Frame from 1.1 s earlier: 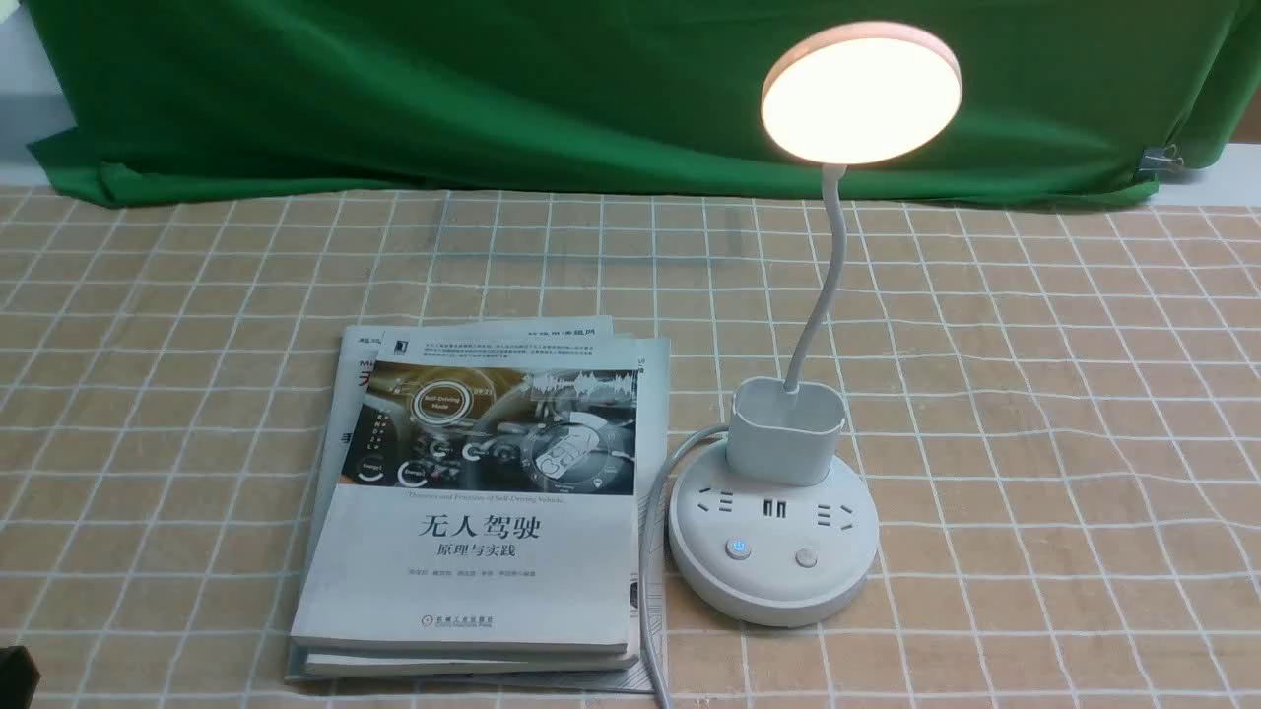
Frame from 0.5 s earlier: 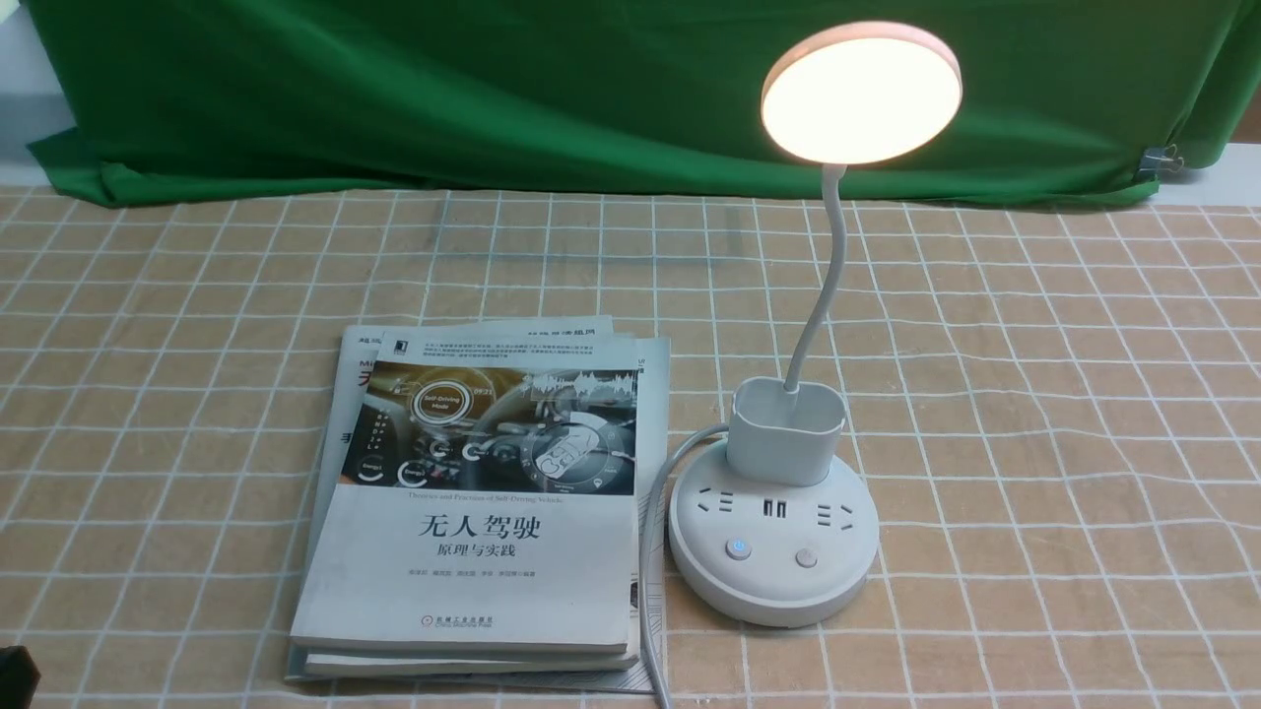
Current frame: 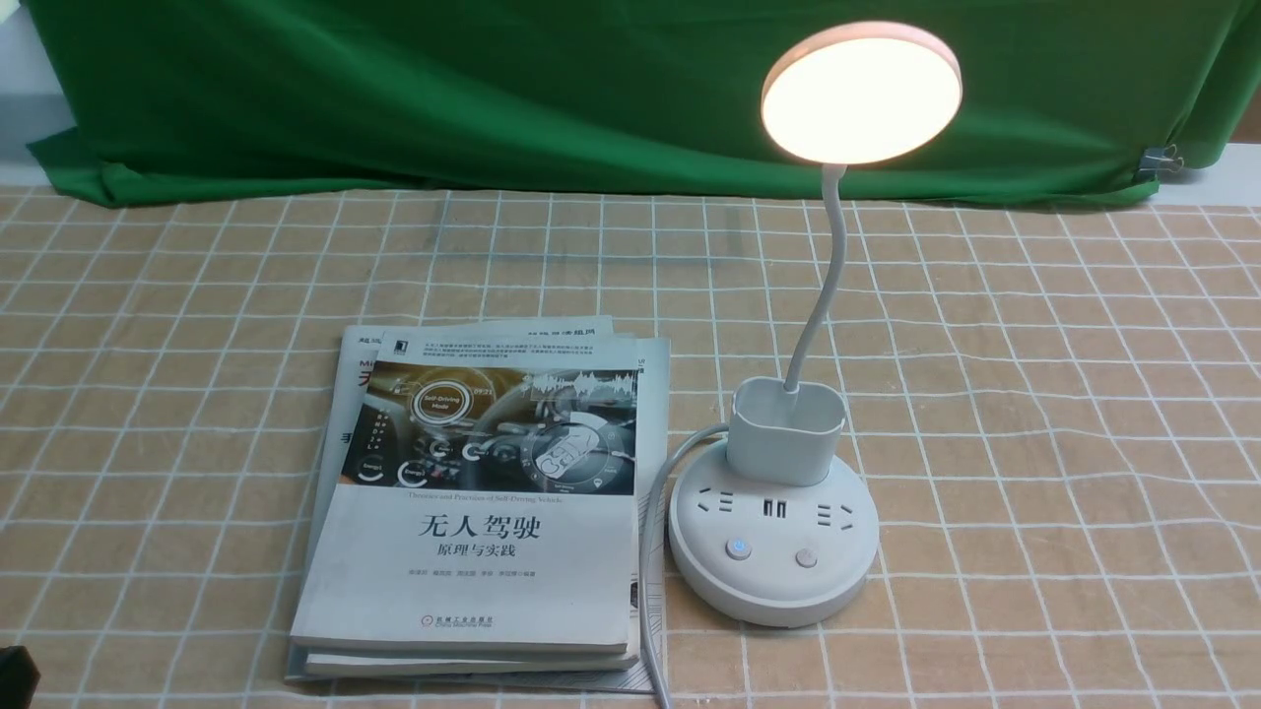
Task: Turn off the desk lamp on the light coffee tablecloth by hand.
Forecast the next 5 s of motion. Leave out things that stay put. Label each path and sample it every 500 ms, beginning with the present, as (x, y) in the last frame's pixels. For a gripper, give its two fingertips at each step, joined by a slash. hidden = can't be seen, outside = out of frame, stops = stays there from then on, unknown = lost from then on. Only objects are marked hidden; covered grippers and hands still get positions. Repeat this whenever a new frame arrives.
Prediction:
robot's right gripper: outside outside outside (1065, 566)/(1072, 565) (818, 545)/(824, 543) (806, 541)/(811, 540) (799, 562)/(805, 561) (792, 544)/(797, 542) (787, 536)/(792, 534) (790, 504)/(795, 502) (786, 549)/(792, 547)

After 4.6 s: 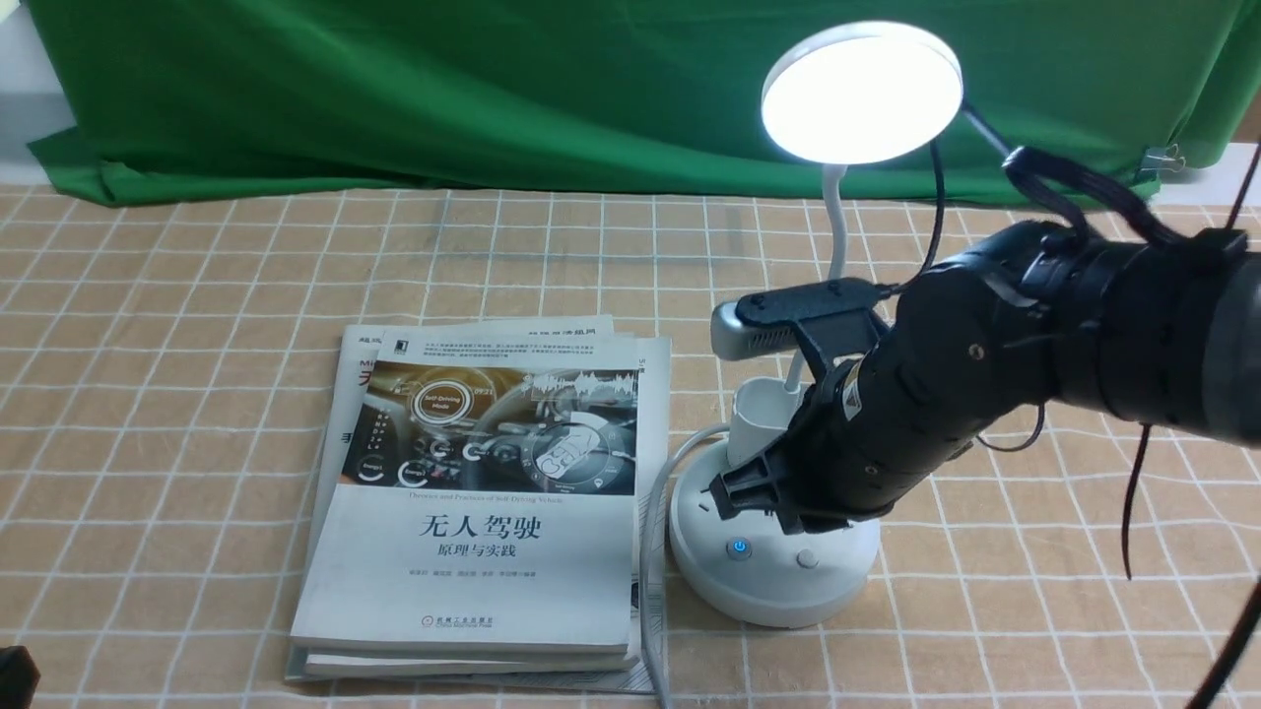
robot's right gripper: (790, 515)/(796, 513) (785, 546)/(791, 544) (798, 509)/(803, 507) (799, 557)/(804, 556) (835, 521)/(841, 519) (950, 512)/(959, 509) (1012, 391)/(1017, 389) outside outside outside outside

